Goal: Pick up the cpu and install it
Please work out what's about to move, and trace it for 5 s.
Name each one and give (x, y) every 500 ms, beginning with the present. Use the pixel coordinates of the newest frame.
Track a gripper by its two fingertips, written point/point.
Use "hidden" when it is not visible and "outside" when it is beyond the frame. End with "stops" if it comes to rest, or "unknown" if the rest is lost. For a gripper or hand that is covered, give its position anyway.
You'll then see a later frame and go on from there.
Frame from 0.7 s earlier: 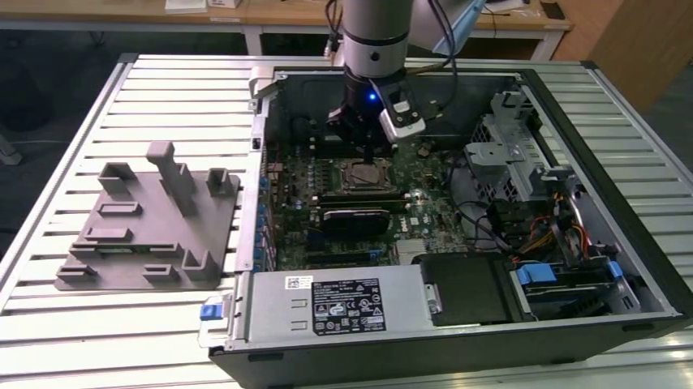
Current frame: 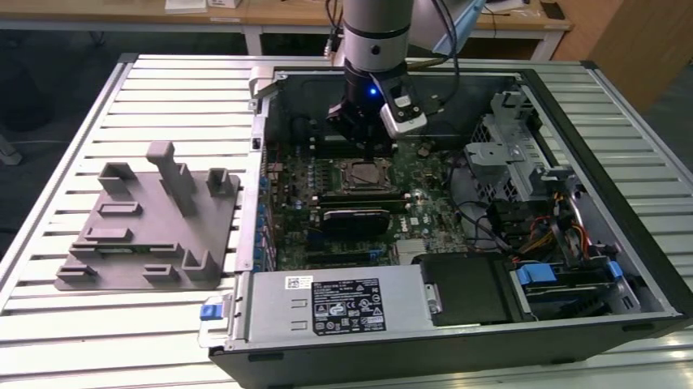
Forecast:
gripper: (367, 161)/(367, 161) (367, 161)/(367, 161) (368, 163)/(367, 163) (368, 167)/(368, 167) (369, 172)/(369, 172) (370, 178)/(370, 178) (370, 182)/(369, 182) (367, 182)/(367, 182) (364, 184)/(364, 184) (363, 186)/(362, 186) (359, 187)/(358, 187)

